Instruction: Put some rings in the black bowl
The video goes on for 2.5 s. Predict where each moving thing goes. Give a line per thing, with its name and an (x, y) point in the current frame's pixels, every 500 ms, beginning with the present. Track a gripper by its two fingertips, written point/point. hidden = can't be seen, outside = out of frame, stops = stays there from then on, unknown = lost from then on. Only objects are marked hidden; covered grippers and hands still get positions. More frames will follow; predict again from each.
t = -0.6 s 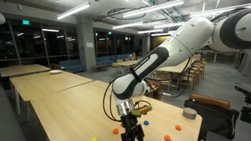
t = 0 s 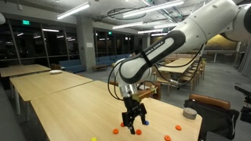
gripper: (144, 125)/(134, 134) (159, 105)/(149, 113) (182, 100)/(174, 110) (195, 94)/(194, 106) (195, 92)/(192, 101) (194, 93)/(189, 100)

